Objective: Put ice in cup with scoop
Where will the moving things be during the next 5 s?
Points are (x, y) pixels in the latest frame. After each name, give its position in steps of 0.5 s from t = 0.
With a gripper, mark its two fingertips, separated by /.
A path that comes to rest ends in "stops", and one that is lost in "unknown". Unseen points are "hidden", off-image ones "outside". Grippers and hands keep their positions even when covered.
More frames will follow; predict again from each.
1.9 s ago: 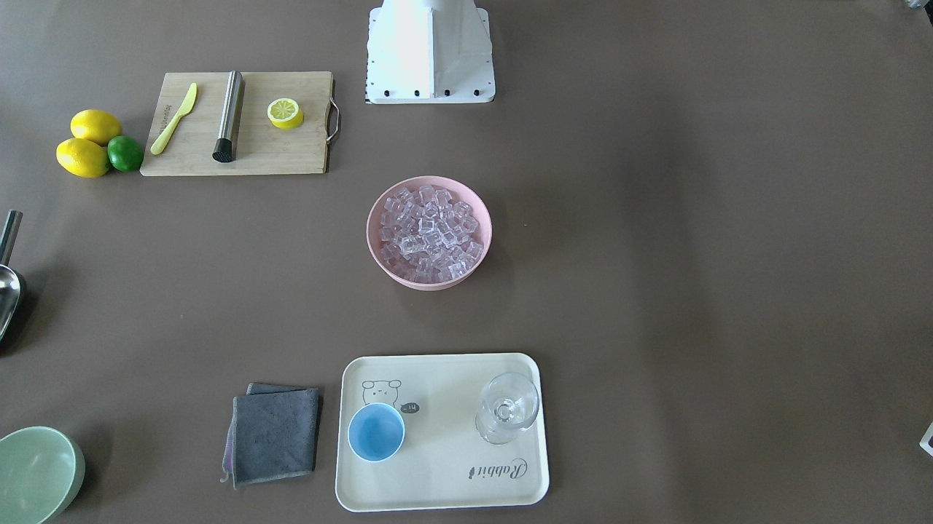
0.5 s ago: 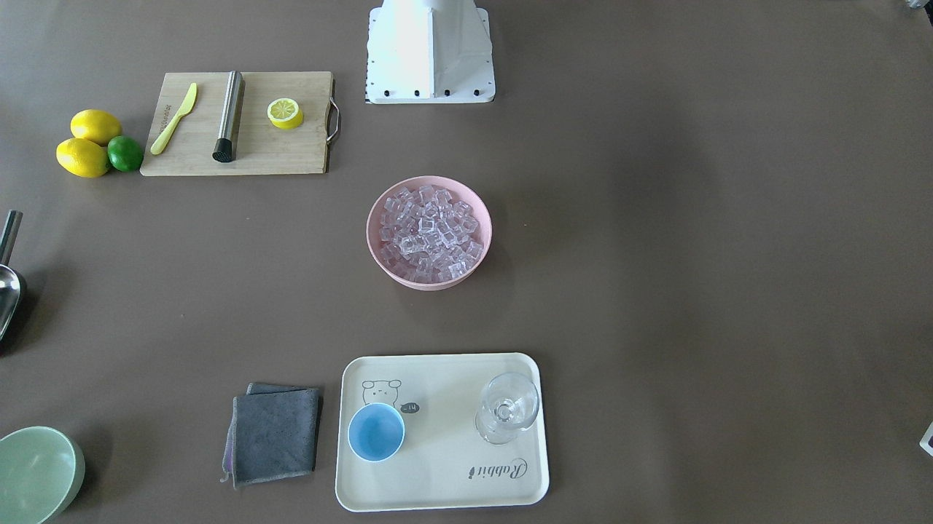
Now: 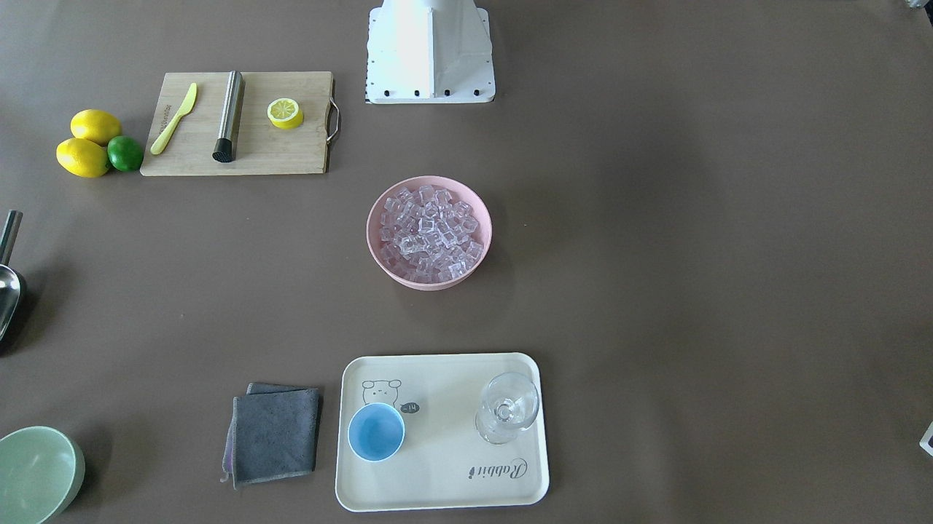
metal scoop: (4, 284) (4, 284) (4, 284) (4, 284) (4, 284) (3, 280) (4, 275) (12, 270) (36, 256) (76, 232) (116, 209)
robot's left gripper: outside outside outside (908, 265)/(851, 233) (779, 273)/(745, 235) (697, 266)/(677, 225) (644, 261)/(630, 221) (593, 257)/(585, 215) (547, 263)/(544, 218) (518, 276)/(518, 229) (507, 276)/(508, 228)
robot's right gripper: outside outside outside (24, 229)/outside (42, 234)/outside (37, 237)/(7, 233) (30, 237)/(18, 235) (44, 217)/(31, 218) (29, 193)/(15, 197) (32, 172)/(17, 179) (40, 154)/(27, 165)

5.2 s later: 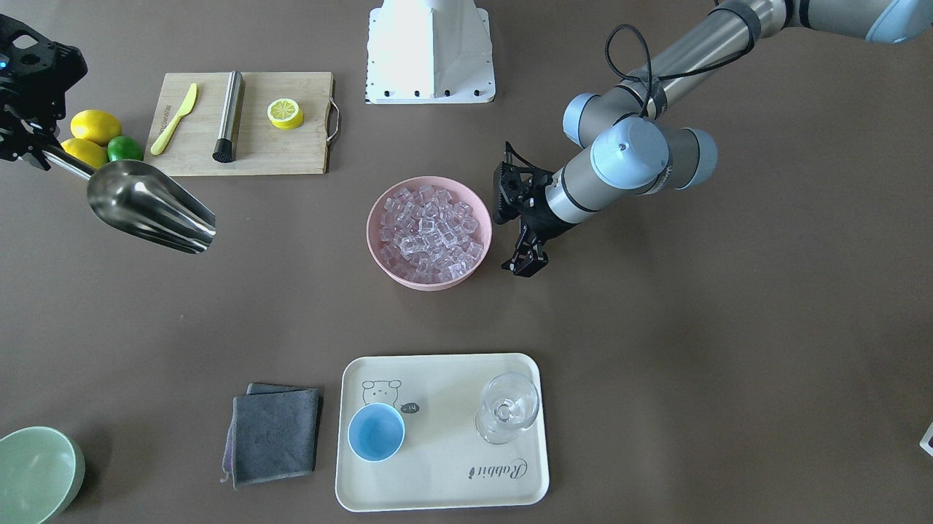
metal scoop: (134, 198) (209, 196) (283, 194) (338, 194) (350, 198) (361, 205) (371, 214) (381, 223) (384, 226) (387, 229) (392, 232)
clump of clear ice cubes: (423, 239) (423, 239) (423, 239) (423, 239) (423, 239) (424, 240) (427, 242) (430, 245) (433, 247) (437, 249) (440, 251)
clear ice cube: (456, 268) (456, 268) (456, 268) (456, 268) (456, 268) (457, 268) (458, 270) (459, 271) (460, 271) (461, 272) (468, 286)
robot's left gripper: (502, 271)/(502, 224) (493, 265)/(493, 219) (493, 264)/(492, 218) (499, 260)/(498, 214) (497, 235)/(494, 190) (497, 231)/(494, 186) (494, 243)/(490, 198) (484, 252)/(480, 206) stops
robot's right gripper: (62, 155)/(50, 167) (140, 151)/(133, 163) (219, 161)/(214, 173) (271, 156)/(268, 169) (284, 161)/(282, 173) (299, 160)/(298, 173) (308, 167)/(307, 179) (327, 185)/(326, 197) (334, 198)/(333, 209) (321, 201)/(319, 212) (338, 210)/(336, 220)

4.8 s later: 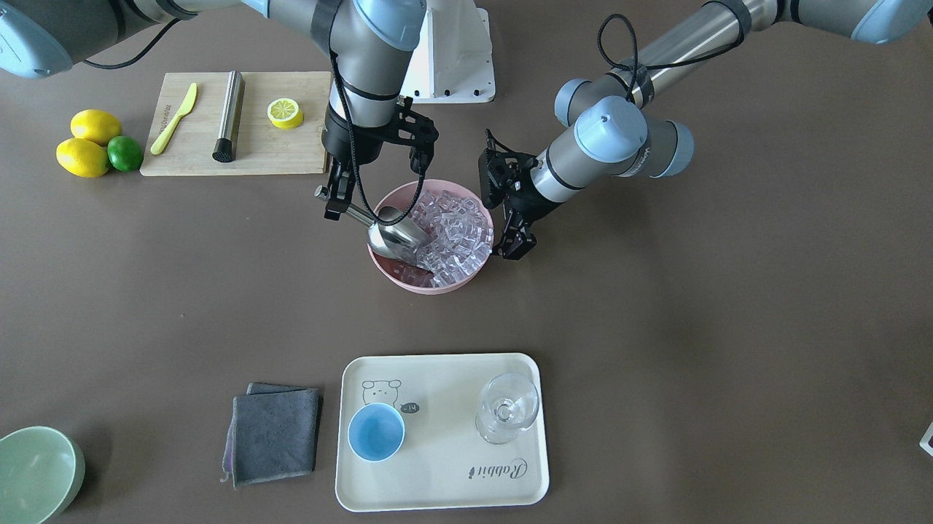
metal scoop: (389, 231) (397, 234) (400, 235) (401, 235) (403, 235) (405, 231) (403, 231) (399, 233) (395, 233) (391, 233) (355, 277)
clump of clear ice cubes: (439, 250) (442, 251) (443, 252) (442, 252) (441, 251) (436, 248) (431, 248) (426, 249) (422, 249) (419, 249) (381, 298)
clear ice cube: (462, 272) (478, 311) (484, 325) stops
clear ice cube: (480, 252) (483, 254) (488, 262) (495, 274) (500, 282) (500, 282) (500, 282) (500, 283) (485, 293) (470, 303) (468, 304)
clear ice cube: (466, 259) (471, 261) (474, 263) (476, 265) (482, 273) (495, 302) (500, 313) stops
clear ice cube: (477, 239) (482, 239) (486, 240) (489, 242) (492, 244) (495, 246) (497, 255) (500, 267) (503, 274) (507, 282) (507, 282)
robot's right gripper: (333, 207)/(332, 217) (339, 213)/(337, 223) (345, 209)/(342, 218) (348, 210)/(345, 220) (346, 212)/(342, 222) (352, 214)/(349, 224) (348, 210)/(344, 220) (340, 209)/(336, 220) (340, 205)/(334, 216) (334, 206)/(328, 217) (302, 236)/(293, 247)

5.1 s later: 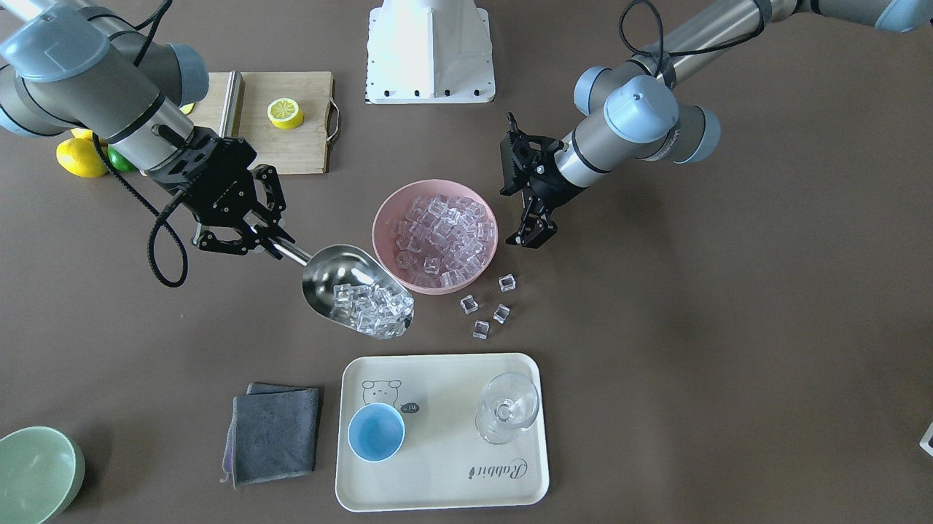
metal scoop: (347, 287) (318, 338) (303, 370) (310, 370) (317, 370) (281, 376) (152, 344) (38, 308) (3, 297) hidden hidden
clump of clear ice cubes: (373, 309) (343, 362) (333, 399) (354, 411) (374, 423) (381, 431) stops
robot's left gripper: (505, 246)/(499, 200) (537, 224)/(529, 178) (583, 215)/(566, 168) (635, 220)/(603, 175) (752, 240)/(700, 207) outside/(894, 192) outside outside outside outside outside
robot's right gripper: (293, 243)/(284, 255) (256, 289)/(244, 300) (257, 311)/(244, 322) (267, 315)/(255, 325) (268, 307)/(256, 318) (238, 307)/(225, 319) (133, 271)/(116, 279) (18, 214)/(1, 216) outside outside (5, 236)/outside

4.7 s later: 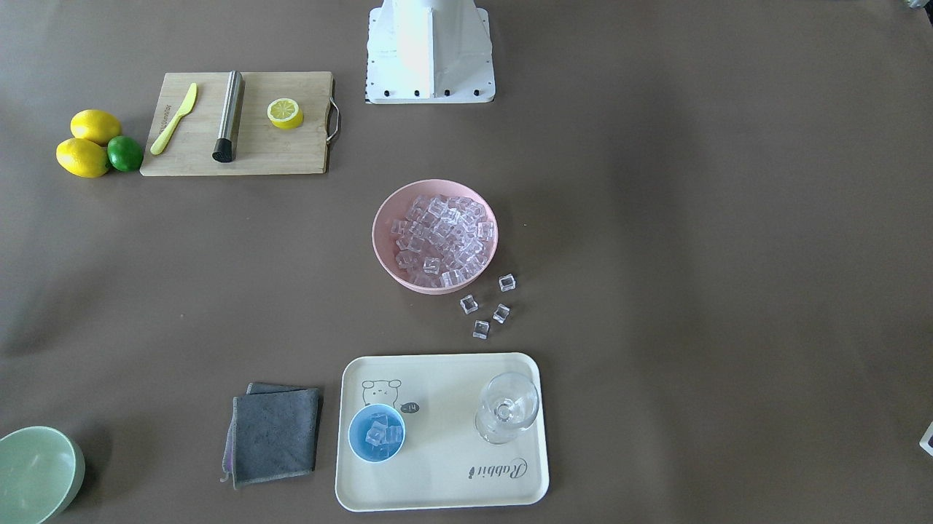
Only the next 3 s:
robot's right gripper: outside (9, 237)/outside (23, 236)/outside (20, 221)/outside outside outside outside

